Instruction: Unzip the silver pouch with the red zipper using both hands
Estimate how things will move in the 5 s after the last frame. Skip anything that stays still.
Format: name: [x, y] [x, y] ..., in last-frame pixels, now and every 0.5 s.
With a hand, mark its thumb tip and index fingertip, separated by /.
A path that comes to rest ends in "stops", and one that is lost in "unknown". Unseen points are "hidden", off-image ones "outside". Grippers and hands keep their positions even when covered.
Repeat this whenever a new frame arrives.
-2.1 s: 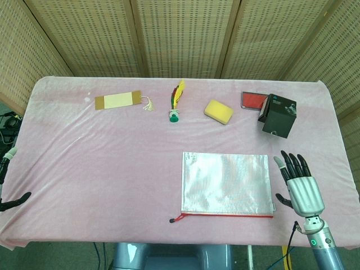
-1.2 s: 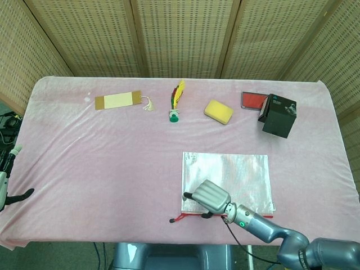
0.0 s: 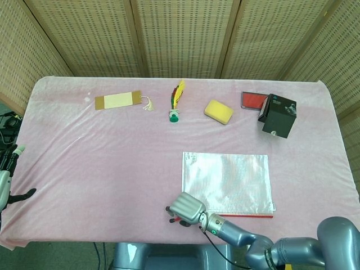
silver pouch with red zipper: [226, 184] [226, 184] [226, 184] [226, 184] [224, 183] [217, 178] [204, 173] [196, 174] stops
left robot hand: [36, 190]/[24, 147] [35, 189]/[24, 146] [35, 189]/[24, 146] [35, 190]/[24, 146] [35, 189]/[24, 146] [35, 189]/[24, 146] [35, 188]/[23, 145] [44, 180]/[36, 137] [90, 171]/[93, 145] [122, 176]/[128, 156] [135, 173]/[140, 155]
right robot hand: [181, 223]/[172, 215] [179, 221]/[174, 216] [179, 219]/[175, 217] [178, 219]/[175, 217] [175, 213]/[173, 211] [169, 196]/[166, 194] [159, 179]/[157, 177] [156, 179]/[153, 177] [155, 175]/[153, 173] [154, 170]/[152, 167] [155, 171]/[152, 169]

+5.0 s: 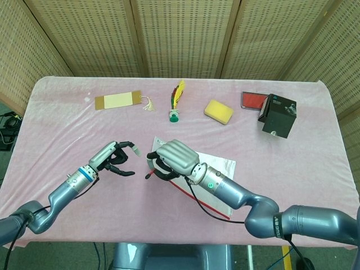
silver pouch with red zipper: [195, 172] [195, 171] [193, 170] [193, 170] [193, 170] [194, 172] [196, 172] [196, 170] [194, 163] [181, 151] [173, 140]
left robot hand: [134, 173]/[139, 155] [141, 174]/[145, 157] [144, 172]/[148, 154] [142, 172]/[148, 153] [150, 176]/[153, 160] [154, 173]/[154, 163] [155, 169]/[155, 162] [156, 166]/[156, 159] [156, 153]/[153, 149] [152, 142]/[148, 138] [145, 134]/[141, 131]
right robot hand: [155, 171]/[152, 169] [154, 168]/[151, 166] [156, 168]/[153, 166] [156, 168]/[154, 165] [156, 168]/[154, 165] [158, 167]/[155, 164] [159, 166]/[156, 163] [161, 163]/[159, 161] [170, 164]/[168, 161] [181, 163]/[179, 160] [190, 163]/[188, 160]

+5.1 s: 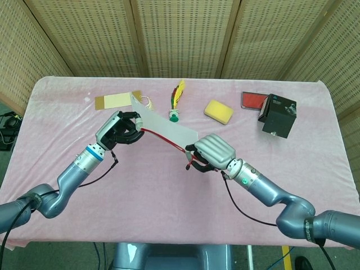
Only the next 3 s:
silver pouch with red zipper: [171, 137] [161, 124] [155, 118] [151, 115] [145, 119] [132, 140] [114, 146]
left robot hand: [143, 132]/[139, 129] [139, 120]/[135, 116] [130, 108]/[126, 105] [121, 102]/[116, 99] [115, 105]/[109, 91] [108, 125]/[101, 71] [80, 133]/[70, 81]
right robot hand: [192, 163]/[190, 160] [199, 163]/[197, 161] [205, 164]/[203, 162] [208, 165]/[206, 163] [211, 166]/[206, 157] [231, 165]/[215, 127] [270, 160]/[261, 119]

